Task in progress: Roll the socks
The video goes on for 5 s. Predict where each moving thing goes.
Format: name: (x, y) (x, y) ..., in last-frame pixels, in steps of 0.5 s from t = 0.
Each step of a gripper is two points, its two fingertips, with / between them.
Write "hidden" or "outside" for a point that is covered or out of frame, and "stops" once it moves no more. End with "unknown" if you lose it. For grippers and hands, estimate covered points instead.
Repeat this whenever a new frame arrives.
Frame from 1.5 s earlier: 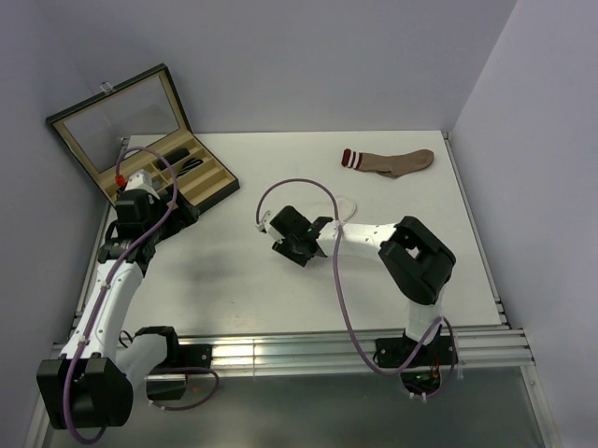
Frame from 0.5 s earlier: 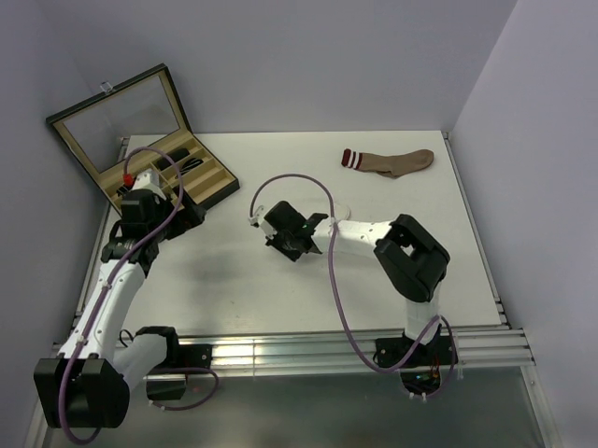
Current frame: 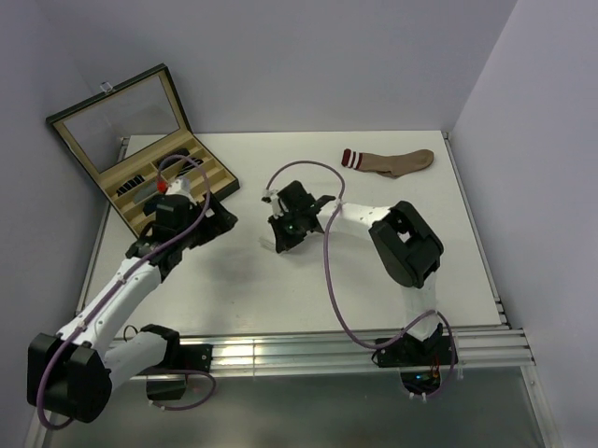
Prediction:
robot's left gripper: (211, 231)/(236, 218) (245, 240)/(263, 229) (258, 242)/(265, 238) (263, 240)/(268, 237) (264, 239)/(269, 236) (265, 238)/(271, 234) (266, 235)/(271, 232) (267, 234)/(271, 232) (266, 233)/(268, 231) (266, 233)/(270, 230) (268, 231)/(273, 227)

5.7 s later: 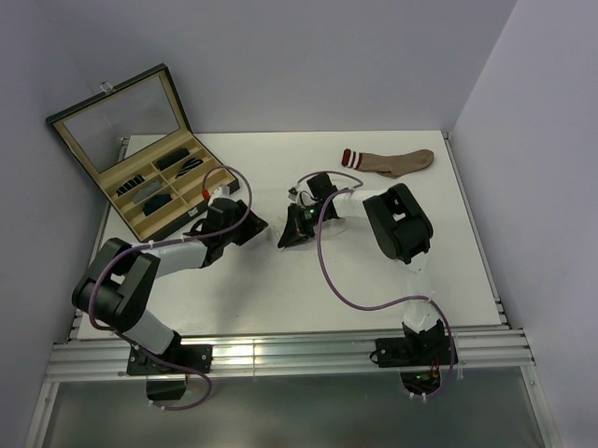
robot's right gripper: (280, 247)/(280, 247) (280, 246)/(280, 246) (280, 246)/(280, 247) (279, 245)/(282, 246) (286, 238)/(295, 238) (280, 243)/(286, 239) (276, 239)/(277, 238) (289, 236)/(290, 236) (282, 236)/(284, 235) (282, 241)/(284, 240) (282, 241)/(288, 238)

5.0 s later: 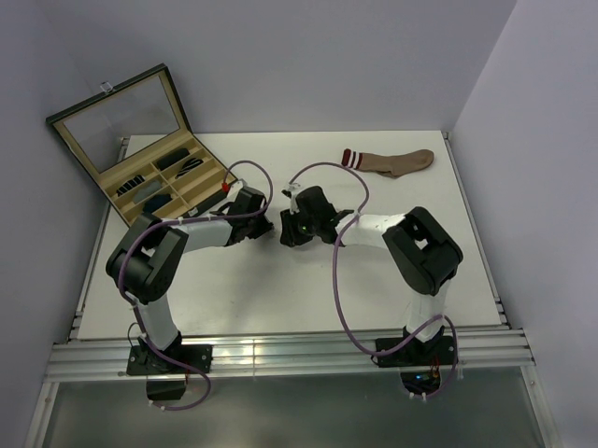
white sock: (310, 224) (308, 225) (304, 227) (301, 229) (298, 231) (298, 231) (297, 231) (295, 232) (292, 232) stops
robot's left gripper: (267, 229)/(271, 226) (268, 229)/(271, 227) (267, 229)/(271, 227) (255, 235)/(265, 230) (238, 239)/(257, 228) (244, 251)/(261, 239) (255, 248)/(260, 244) (259, 243)/(259, 243) (257, 242)/(257, 242) (258, 241)/(258, 241) (248, 244)/(260, 239)
robot's right gripper: (282, 241)/(288, 238) (282, 243)/(290, 238) (289, 236)/(291, 235) (280, 244)/(280, 244) (275, 255)/(275, 255) (275, 255)/(275, 255) (274, 256)/(274, 256) (277, 257)/(283, 254) (270, 256)/(280, 246) (265, 258)/(271, 249) (265, 257)/(265, 257)

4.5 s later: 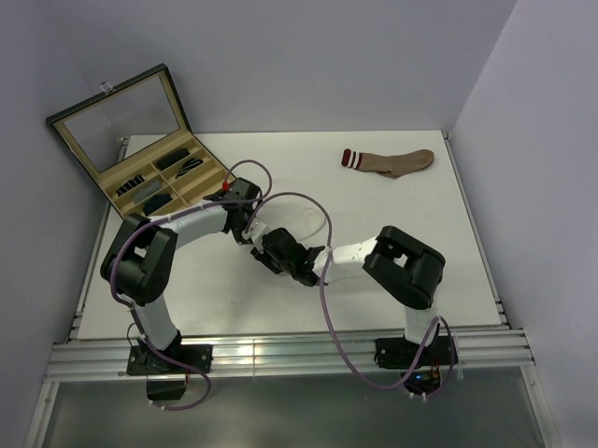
white sock: (292, 232) (291, 234) (290, 236) (291, 236) (292, 236) (292, 236) (291, 237) (291, 238) (287, 243) stops
robot's left gripper: (258, 242)/(258, 242) (244, 244)/(259, 236) (228, 245)/(244, 230) (241, 249)/(253, 236) (250, 250)/(260, 240) (258, 244)/(265, 238) (265, 238)/(265, 238) (255, 236)/(255, 236) stops
robot's right gripper: (266, 258)/(272, 250) (264, 258)/(264, 258) (267, 255)/(267, 255) (270, 253)/(270, 253) (271, 253)/(271, 253) (271, 253)/(271, 253) (271, 252)/(272, 252) (278, 250)/(287, 248) (256, 254)/(270, 244) (253, 256)/(264, 247) (253, 252)/(258, 248)

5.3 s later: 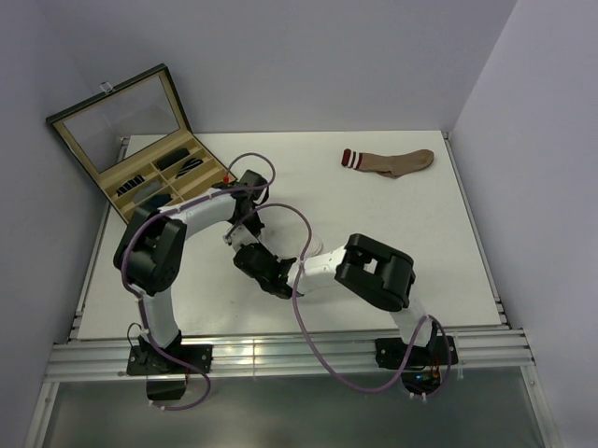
white sock: (287, 246) (291, 246) (299, 245) stops
robot's left gripper: (253, 239)/(255, 239) (237, 245)/(255, 234) (236, 246)/(252, 229) (255, 255)/(271, 240) (264, 255)/(277, 245) (276, 250)/(276, 250) (274, 249)/(274, 249) (271, 247)/(271, 247) stops
robot's right gripper: (256, 251)/(256, 251) (266, 251)/(266, 251) (276, 256)/(276, 256) (284, 257)/(284, 257) (284, 257)/(284, 257) (285, 256)/(288, 257) (310, 235)/(317, 237) (307, 222)/(314, 223) (296, 231)/(306, 230) (271, 252)/(281, 248) (272, 261)/(280, 257)

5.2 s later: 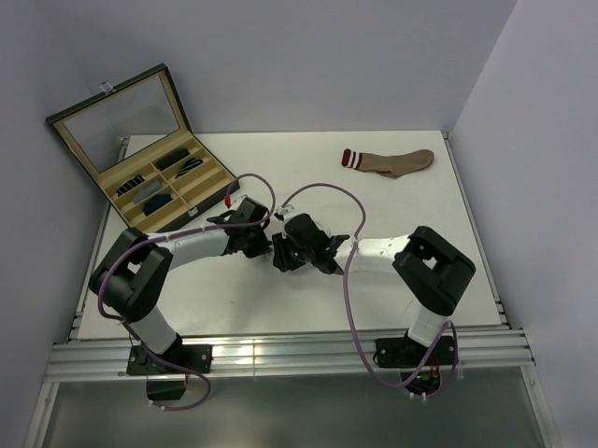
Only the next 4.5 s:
robot's left gripper: (268, 250)/(268, 250) (267, 250)/(270, 249) (256, 254)/(278, 238) (264, 252)/(282, 242) (270, 247)/(283, 241) (279, 240)/(284, 238) (276, 240)/(278, 239) (270, 243)/(271, 242) (270, 244)/(272, 243) (263, 247)/(280, 237)
robot's right gripper: (274, 263)/(281, 260) (276, 261)/(277, 261) (285, 256)/(286, 256) (289, 256)/(289, 257) (290, 256)/(290, 257) (290, 256)/(290, 256) (295, 245)/(303, 245) (278, 258)/(289, 252) (273, 260)/(282, 254) (281, 256)/(281, 256)

